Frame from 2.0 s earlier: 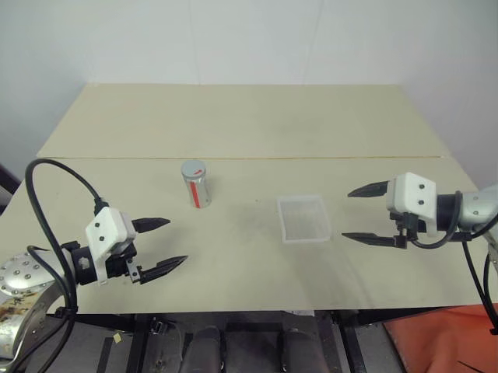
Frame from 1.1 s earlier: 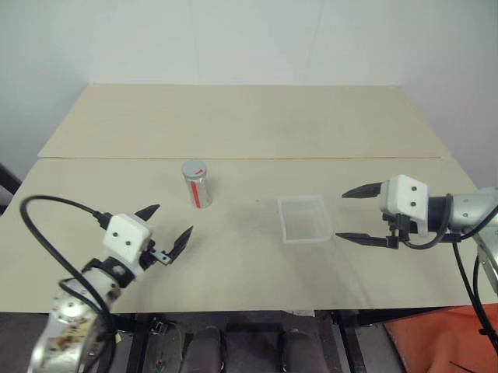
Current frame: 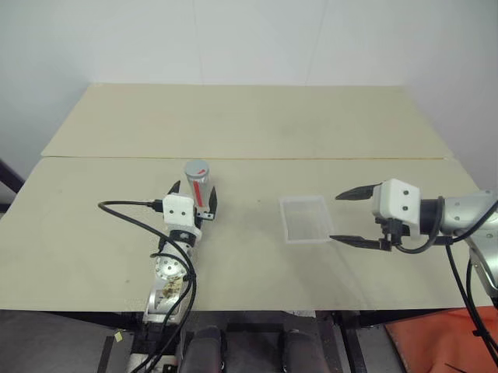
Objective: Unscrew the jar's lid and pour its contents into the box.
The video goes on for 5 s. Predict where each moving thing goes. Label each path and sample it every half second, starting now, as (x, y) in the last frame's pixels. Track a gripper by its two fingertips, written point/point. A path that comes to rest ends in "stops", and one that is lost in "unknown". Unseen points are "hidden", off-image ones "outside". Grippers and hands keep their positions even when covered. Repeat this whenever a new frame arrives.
silver jar with red stripe: (198, 187) (200, 187) (201, 186) (206, 184) (212, 181) (226, 185) (241, 190) (242, 191) (243, 199) (252, 205) (251, 204)
grey lid with red arrow: (195, 169) (197, 168) (198, 168) (204, 165) (210, 162) (225, 167) (239, 172) (240, 173) (242, 183) (253, 190) (251, 188)
left gripper: (180, 180)/(214, 185) (185, 180)/(217, 185) (189, 180)/(220, 184) (195, 177)/(224, 181) (201, 174)/(229, 177) (215, 179)/(241, 183) (230, 183)/(255, 191) (231, 184)/(256, 192) (233, 192)/(256, 204) (244, 197)/(266, 211) (243, 195)/(265, 209)
right gripper: (335, 198)/(329, 236) (334, 194)/(326, 232) (333, 190)/(324, 228) (321, 179)/(307, 216) (309, 168)/(291, 204) (277, 158)/(253, 191) (252, 155)/(225, 183) (246, 159)/(224, 182) (240, 169)/(226, 194) (242, 176)/(244, 207) (236, 175)/(244, 206)

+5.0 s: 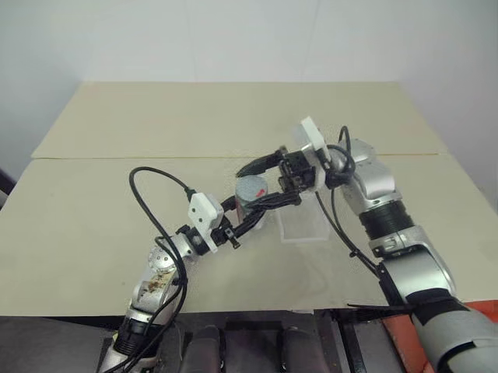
silver jar with red stripe: (251, 204) (256, 204) (254, 202) (253, 200) (253, 200) (255, 202) (258, 202) (260, 203) (263, 204) stops
grey lid with red arrow: (251, 188) (257, 189) (255, 187) (253, 184) (254, 184) (256, 185) (258, 186) (261, 188) (265, 189) stops
left gripper: (243, 195)/(265, 209) (247, 195)/(270, 209) (245, 194)/(268, 205) (243, 192)/(267, 202) (244, 193)/(267, 203) (246, 193)/(269, 205) (249, 193)/(272, 207) (252, 194)/(276, 209) stops
right gripper: (236, 175)/(244, 206) (245, 170)/(245, 208) (256, 165)/(237, 197) (259, 165)/(232, 189) (255, 169)/(233, 188) (251, 172)/(238, 195) (245, 175)/(246, 203) (242, 177)/(252, 207) (239, 167)/(251, 210) (243, 163)/(242, 205) (260, 167)/(254, 205)

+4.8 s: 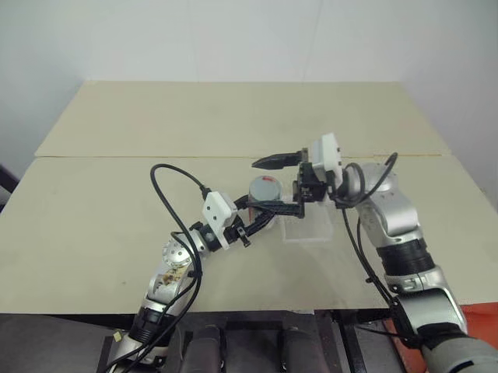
right gripper: (251, 166)/(245, 204) (272, 169)/(266, 207) (267, 166)/(261, 206) (260, 162)/(252, 202) (262, 160)/(252, 196) (274, 158)/(264, 193) (280, 152)/(268, 186) (281, 144)/(266, 176) (281, 148)/(268, 182) (270, 168)/(260, 205) (262, 174)/(252, 210)

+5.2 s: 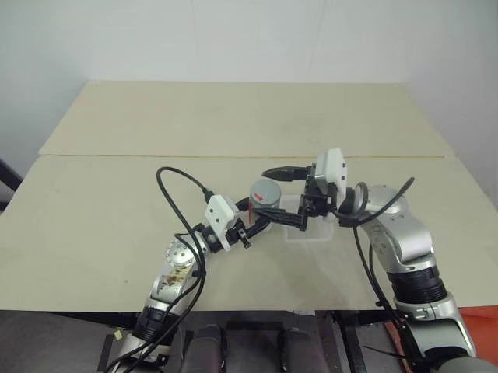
right gripper: (261, 173)/(251, 210) (261, 177)/(254, 204) (261, 176)/(254, 201) (265, 176)/(258, 200) (263, 173)/(256, 197) (265, 171)/(258, 196) (265, 172)/(258, 199) (266, 168)/(257, 203) (263, 175)/(254, 211) (263, 177)/(254, 211) (262, 180)/(256, 206)

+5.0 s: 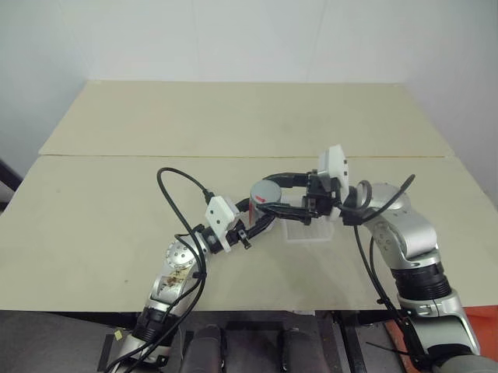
silver jar with red stripe: (264, 207) (264, 207) (266, 207) (265, 206) (267, 201) (282, 175) (298, 163) (304, 182) (294, 165) (260, 163) (246, 182)
grey lid with red arrow: (265, 193) (269, 180) (308, 179) (368, 215) (360, 229) stops
left gripper: (255, 197)/(278, 212) (256, 197)/(279, 211) (257, 197)/(280, 210) (257, 196)/(279, 209) (260, 191)/(281, 201) (279, 171)/(290, 166) (303, 169)/(311, 153) (312, 185)/(319, 178) (296, 167)/(302, 153) (254, 155)/(273, 164) (235, 177)/(258, 182)
right gripper: (262, 180)/(256, 206) (267, 168)/(259, 191) (307, 169)/(295, 185) (369, 210)/(352, 216) (365, 223)/(342, 233) (364, 216)/(342, 239) (363, 208)/(341, 239) (361, 200)/(336, 232) (362, 202)/(337, 233) (357, 202)/(333, 233) (353, 202)/(331, 233)

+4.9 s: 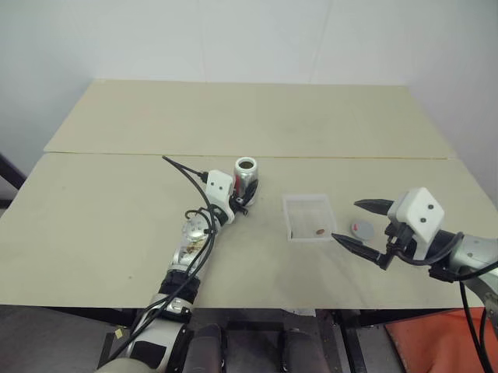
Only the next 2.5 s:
left gripper: (235, 176)/(258, 179) (233, 182)/(260, 194) (211, 179)/(237, 197) (188, 202)/(206, 235) (182, 203)/(200, 239) (185, 211)/(201, 247)
right gripper: (353, 203)/(331, 234) (354, 201)/(331, 232) (355, 197)/(331, 227) (382, 205)/(366, 242) (361, 200)/(352, 237) (328, 189)/(317, 224)

